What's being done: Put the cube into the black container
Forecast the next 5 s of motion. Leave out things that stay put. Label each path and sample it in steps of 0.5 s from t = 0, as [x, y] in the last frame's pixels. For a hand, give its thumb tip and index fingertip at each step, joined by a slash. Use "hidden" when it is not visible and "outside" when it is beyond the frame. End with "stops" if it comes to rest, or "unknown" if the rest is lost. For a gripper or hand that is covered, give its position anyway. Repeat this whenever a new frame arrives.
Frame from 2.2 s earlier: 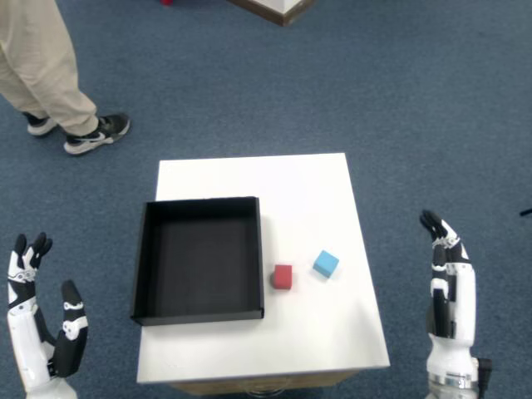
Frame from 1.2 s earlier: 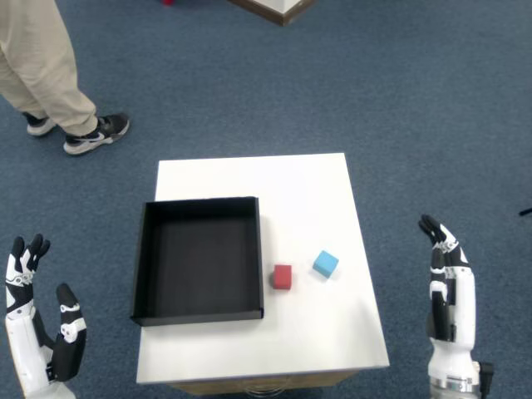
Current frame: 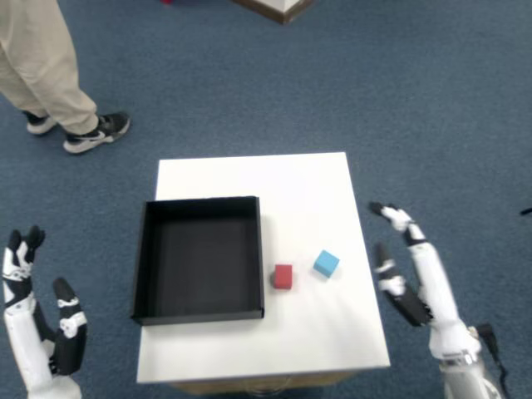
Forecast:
left robot hand: [59, 281]/[42, 233] [50, 296]/[29, 240] [36, 304]/[13, 244] [25, 307]/[5, 248] [18, 314]/[2, 254] [14, 322]/[0, 259] [16, 331]/[0, 262] [19, 337]/[0, 265] [26, 331]/[3, 263] [35, 326]/[12, 258] [42, 327]/[20, 257]
right robot hand: [380, 246]/[371, 207] [334, 272]/[347, 222] [320, 286]/[341, 229] [318, 281]/[337, 230] [317, 277]/[332, 237] [316, 275]/[329, 242] [315, 276]/[330, 244] [315, 275]/[330, 242] [316, 265]/[332, 232] [320, 265]/[335, 234] [320, 275]/[335, 247]

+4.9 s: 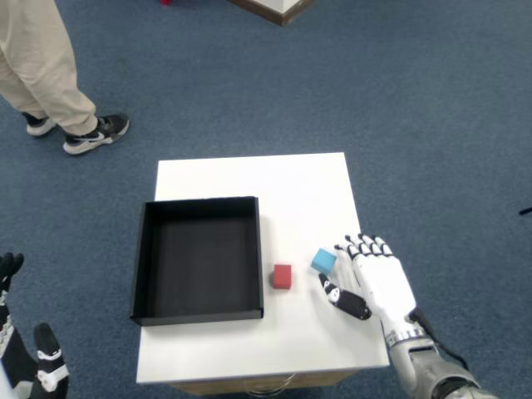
blue cube: [324, 261] [324, 262] [323, 262] [326, 266] [330, 271] [322, 259] [312, 242] [301, 225] [267, 223] [228, 224] [214, 235]
left robot hand: [42, 327]/[20, 257] [43, 331]/[21, 258] [45, 335]/[23, 259] [48, 338]/[26, 261] [53, 341]/[30, 264] [49, 336]/[23, 262] [42, 329]/[14, 258] [35, 321]/[4, 255] [47, 319]/[18, 252] [64, 317]/[37, 249] [73, 329]/[45, 261]
right robot hand: [321, 275]/[336, 247] [318, 277]/[333, 249] [315, 278]/[331, 252] [319, 280]/[333, 256] [328, 283]/[337, 261] [323, 271]/[329, 246] [314, 256]/[316, 226] [305, 241]/[304, 206] [275, 238]/[268, 203] [239, 238]/[225, 204] [226, 246]/[211, 216]

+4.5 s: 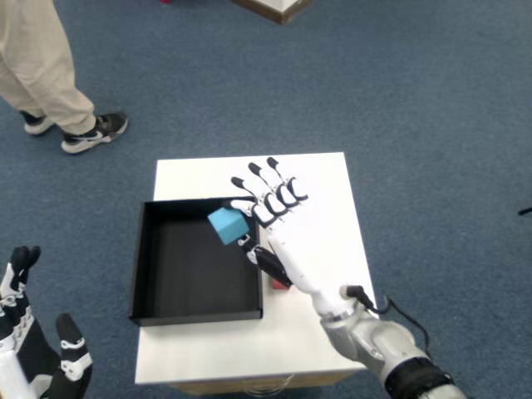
blue cube: [228, 224] [214, 235] [204, 249] [211, 276] [218, 303] stops
left robot hand: [64, 317]/[37, 249] [73, 329]/[45, 261] [81, 337]/[52, 269] [88, 330]/[56, 266] [94, 323]/[60, 262] [74, 324]/[38, 259] [34, 323]/[12, 258] [3, 321]/[0, 259] [1, 325]/[0, 263] [2, 335]/[0, 271] [2, 341]/[0, 276]
right robot hand: [239, 238]/[225, 204] [226, 246]/[211, 216] [215, 253]/[201, 226] [215, 260]/[208, 229] [215, 268]/[215, 232] [201, 255]/[209, 202] [227, 220]/[248, 159] [324, 192]/[338, 144] [406, 192]/[400, 164] [406, 207]/[399, 185] [408, 209]/[401, 190]

